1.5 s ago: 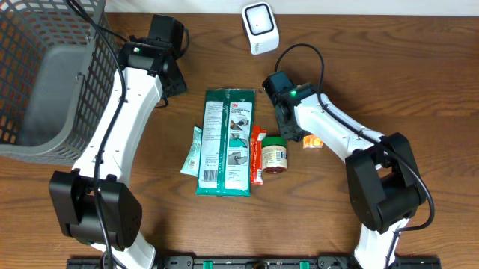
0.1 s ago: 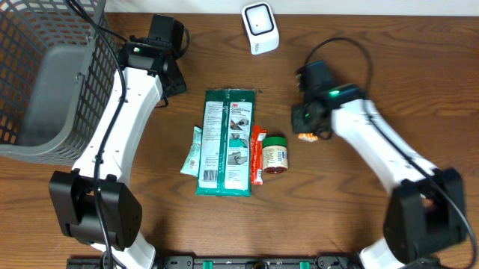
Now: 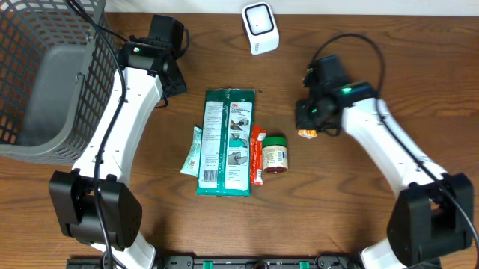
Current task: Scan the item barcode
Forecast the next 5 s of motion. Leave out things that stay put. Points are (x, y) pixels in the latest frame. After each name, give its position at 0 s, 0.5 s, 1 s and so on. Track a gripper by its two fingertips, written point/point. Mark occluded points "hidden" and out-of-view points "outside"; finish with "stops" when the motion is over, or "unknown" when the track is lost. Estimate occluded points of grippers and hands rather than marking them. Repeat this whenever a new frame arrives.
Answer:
small orange tissue pack: (307, 129) (302, 130) (297, 131) (293, 132) (291, 132) (292, 132) stops
robot's right gripper: (303, 121)/(303, 121) (300, 118)/(300, 118) (297, 131)/(297, 131) (298, 131)/(300, 131) (297, 129)/(305, 132) (278, 112)/(301, 111) (281, 125)/(305, 122) (280, 125)/(303, 122) (282, 130)/(302, 127) (289, 132)/(300, 131) (289, 133)/(298, 132)

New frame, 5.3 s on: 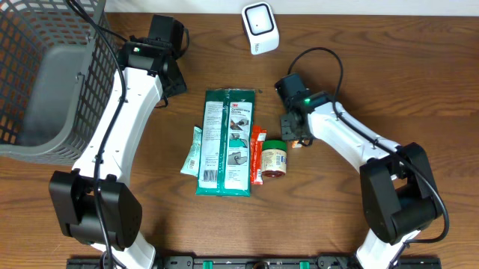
robot's right gripper: (292, 132)/(305, 131) (295, 132)/(297, 132) (284, 132)/(294, 131) (276, 130)/(303, 128) (305, 109)/(341, 112) (312, 109)/(348, 113) (312, 109)/(348, 113) (312, 109)/(348, 113) (312, 109)/(348, 113) (312, 109)/(348, 113) (291, 112)/(314, 113)

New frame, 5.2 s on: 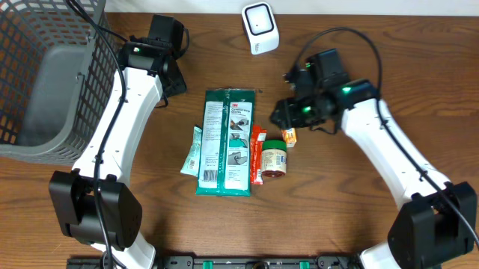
small orange tissue pack: (289, 132) (289, 132) (289, 132) (289, 132) (289, 132) (289, 132) (289, 132) (298, 120) (307, 108) (320, 102) (319, 92)
robot's left gripper: (142, 93)/(168, 85) (142, 93)/(168, 85) (142, 93)/(168, 85) (142, 93)/(168, 85) (142, 93)/(168, 85) (142, 93)/(168, 85) (142, 93)/(168, 85) (142, 93)/(168, 85) (142, 93)/(168, 85) (142, 97)/(178, 86) (244, 84)/(258, 84)
robot's right gripper: (269, 119)/(286, 117) (228, 129)/(252, 120) (248, 133)/(276, 125) (278, 117)/(310, 113) (279, 120)/(305, 118) (283, 130)/(299, 128) (283, 131)/(294, 130) (286, 134)/(293, 133) (301, 112)/(303, 112) (323, 105)/(324, 105) (321, 95)/(321, 94)

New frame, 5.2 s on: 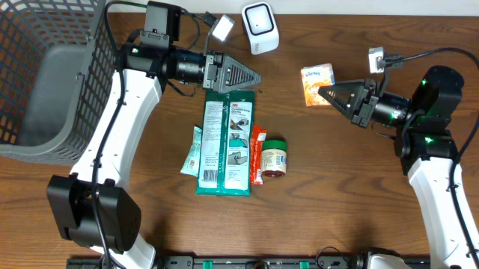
small orange tissue pack: (318, 85) (302, 80) (297, 75) (298, 69) (295, 61) (294, 61) (289, 62) (284, 64) (285, 63) (253, 64) (227, 63)
robot's left gripper: (256, 74)/(261, 79) (281, 71)/(284, 83) (302, 74)/(304, 82) (304, 66)/(304, 70) (296, 56)/(297, 58) (296, 58)/(297, 60) (301, 63)/(302, 64) (294, 58)/(296, 60) (296, 58)/(297, 59) (255, 58)/(258, 57) (212, 38)/(217, 37)
robot's right gripper: (321, 89)/(321, 88) (299, 85)/(300, 85) (299, 80)/(299, 79) (301, 75)/(304, 69) (302, 81)/(305, 71) (302, 82)/(304, 73) (303, 79)/(303, 78) (286, 77)/(286, 77) (278, 83)/(286, 72) (304, 92)/(313, 91) (317, 115)/(336, 117)

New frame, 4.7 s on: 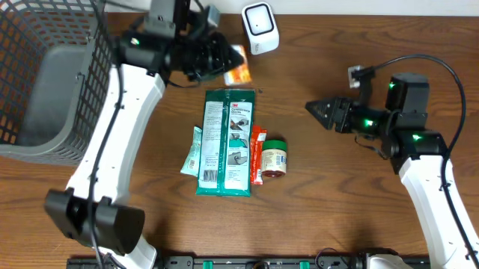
small orange tissue pack: (237, 65) (221, 61) (257, 75) (274, 87) (297, 114) (296, 123) stops
robot's left gripper: (235, 59)/(239, 58) (220, 46)/(226, 46) (258, 66)/(262, 66) (273, 83)/(278, 82) (296, 110)/(300, 109) (291, 123)/(301, 122) (280, 119)/(306, 118) (223, 61)/(253, 54) (148, 72)/(180, 59) (141, 72)/(175, 58) (141, 72)/(175, 58)
robot's right gripper: (308, 106)/(320, 108) (319, 119)/(339, 121) (317, 124)/(340, 126) (333, 130)/(358, 133) (338, 129)/(363, 132) (338, 129)/(363, 132) (336, 129)/(364, 132) (314, 122)/(342, 122) (295, 122)/(319, 119) (288, 125)/(304, 121) (293, 124)/(304, 122)

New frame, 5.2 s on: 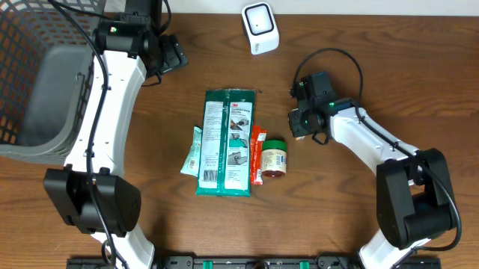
small orange tissue pack: (298, 124) (303, 91) (304, 54) (296, 25) hidden hidden hidden hidden hidden (305, 16) (373, 76)
robot's right gripper: (294, 124)/(301, 122) (298, 117)/(300, 117) (310, 48)/(312, 47) (282, 23)/(284, 22) (265, 18)/(267, 18) (262, 14)/(264, 14) (262, 14)/(264, 13) (262, 18)/(264, 17) (263, 18)/(265, 17) (309, 23)/(312, 22) (387, 72)/(389, 72)

